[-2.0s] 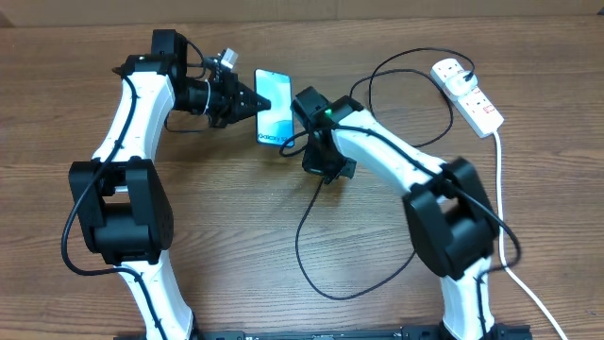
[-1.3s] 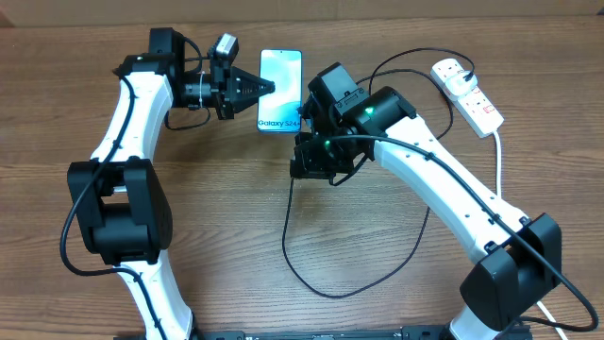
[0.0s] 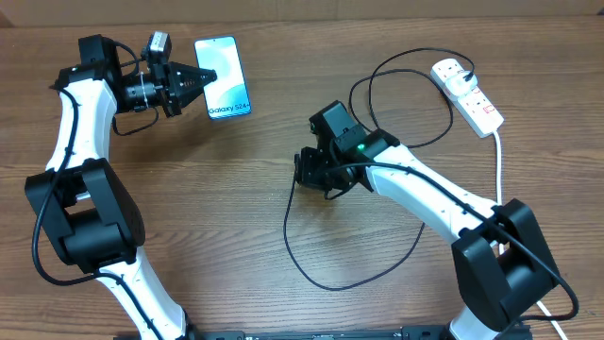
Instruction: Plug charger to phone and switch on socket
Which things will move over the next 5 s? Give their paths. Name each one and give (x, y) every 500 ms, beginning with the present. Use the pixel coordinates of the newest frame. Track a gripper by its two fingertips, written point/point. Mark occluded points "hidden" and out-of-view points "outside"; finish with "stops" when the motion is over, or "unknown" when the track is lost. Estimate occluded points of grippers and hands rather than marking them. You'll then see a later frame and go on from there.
Galaxy smartphone with blue screen: (223, 77) (223, 79) (224, 84) (222, 90) (222, 94) (222, 95) (212, 95) stops
robot's left gripper: (215, 77)/(215, 77) (215, 79)/(215, 78) (216, 84)/(216, 84) (215, 90)/(216, 90) (214, 93)/(214, 93) (214, 94)/(214, 94) (206, 94)/(206, 94) stops
robot's right gripper: (300, 179)/(302, 180) (281, 164)/(313, 173) (287, 158)/(323, 166) (281, 152)/(311, 157) (292, 163)/(313, 166) (281, 153)/(303, 155) (282, 167)/(302, 168) (291, 162)/(308, 162) (303, 167)/(317, 167) (303, 165)/(311, 165) (304, 165)/(309, 166)

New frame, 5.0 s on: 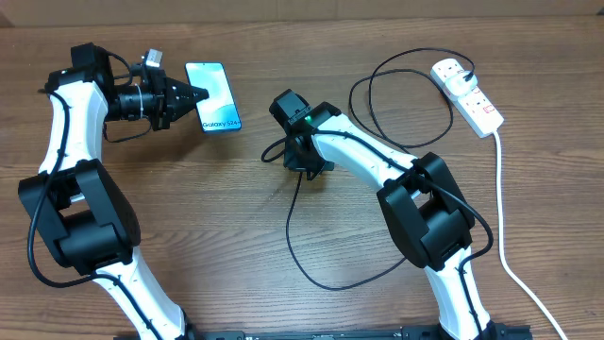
Galaxy smartphone with blue screen: (213, 97) (213, 97) (215, 93) (232, 88) (256, 89) (257, 89) (257, 89) (255, 87) stops
black charger cable: (376, 166) (376, 166) (376, 166) (377, 166) (375, 164) (369, 159) (363, 159) stops
robot's left gripper: (206, 96)/(206, 96) (206, 96)/(206, 96) (207, 92)/(207, 92) (225, 84)/(225, 84) (248, 87)/(248, 87) stops
robot's right gripper: (304, 165)/(309, 166) (304, 165)/(305, 166) (303, 168)/(303, 168) (298, 162)/(298, 162) (283, 164)/(284, 164) (275, 150)/(275, 150) (260, 150)/(260, 150) (260, 144)/(260, 144) (263, 141)/(263, 141) stops

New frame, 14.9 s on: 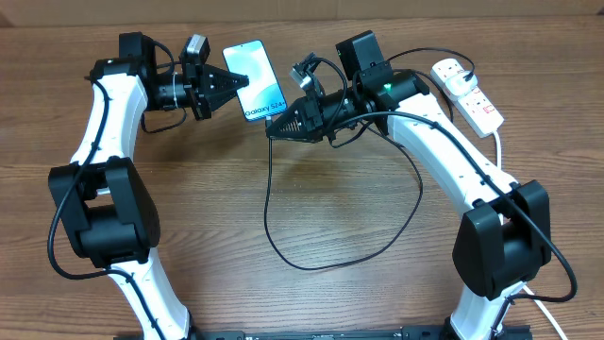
Galaxy smartphone with blue screen: (255, 80) (255, 80) (255, 84) (232, 126) (242, 148) stops
black charger cable: (364, 155) (364, 156) (368, 160) (376, 164) (381, 164) (383, 167) (384, 169) (383, 170) (383, 171) (384, 175) (386, 176)
robot's left gripper: (247, 82)/(247, 82) (247, 82)/(247, 82) (247, 87)/(247, 87) (227, 129)/(227, 129) (238, 147)/(238, 147) stops
robot's right gripper: (271, 134)/(271, 134) (272, 138)/(272, 138) (283, 150)/(283, 150) (309, 157)/(309, 157) (334, 157)/(334, 157) (337, 167)/(337, 167) (337, 167)/(337, 167) (331, 168)/(331, 168) (329, 168)/(329, 168) (335, 184)/(335, 184) (337, 189)/(345, 192)

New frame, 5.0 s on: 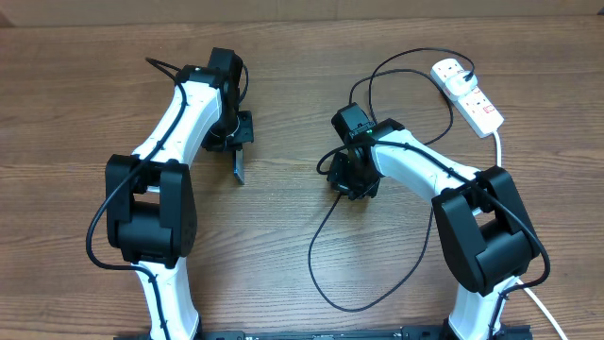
Galaxy smartphone with blue screen: (239, 151) (240, 150) (241, 149) (242, 149) (242, 149) (242, 149) (242, 149) (242, 150) (242, 150) (261, 154) (275, 89)
robot's left gripper: (235, 148)/(235, 148) (236, 146)/(236, 146) (238, 144)/(238, 144) (238, 144)/(238, 144) (238, 145)/(238, 145) (238, 146)/(238, 146) (238, 146)/(238, 146) (238, 146)/(238, 146) (238, 146)/(238, 146) (258, 152)/(258, 152) (271, 88)/(271, 88)
robot's right gripper: (337, 189)/(345, 192) (347, 202)/(358, 206) (358, 208)/(379, 214) (362, 214)/(399, 222) (354, 199)/(377, 207) (361, 201)/(370, 205) (363, 202)/(368, 204) (365, 200)/(370, 202) (368, 199)/(369, 199) (362, 198)/(362, 198) (330, 173)/(330, 173)

